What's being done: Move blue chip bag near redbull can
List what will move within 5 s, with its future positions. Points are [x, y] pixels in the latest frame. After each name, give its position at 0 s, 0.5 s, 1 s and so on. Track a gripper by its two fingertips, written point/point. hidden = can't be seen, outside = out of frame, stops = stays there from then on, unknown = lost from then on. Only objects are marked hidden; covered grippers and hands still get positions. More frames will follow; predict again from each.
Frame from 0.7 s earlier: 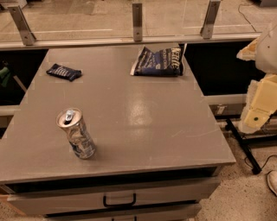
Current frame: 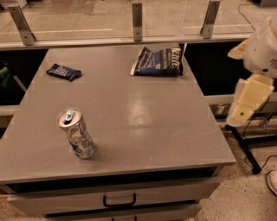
blue chip bag: [159, 62] [159, 62] [159, 62] [159, 62] [159, 62] [159, 62] [158, 62] [157, 61] [155, 62] [153, 65] [141, 76]
robot gripper: [231, 123]/[229, 55] [213, 110]/[214, 48] [196, 98]/[200, 41] [188, 87]/[199, 32] [180, 78]/[198, 29] [172, 74]/[195, 33] [168, 70]/[185, 43] [169, 66]/[176, 55] [172, 62]/[174, 58] [171, 57]/[173, 54] [161, 63]/[161, 59]

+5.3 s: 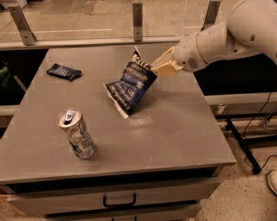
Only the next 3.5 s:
blue chip bag: [131, 85] [123, 93] [119, 98] [118, 102] [120, 103] [123, 103] stops
robot gripper: [151, 70]/[151, 66] [146, 80]/[145, 76] [142, 87]/[142, 83] [142, 91]/[142, 87] [143, 93]/[143, 83] [146, 94]/[145, 77] [155, 99]/[156, 56] [184, 81]/[197, 25]

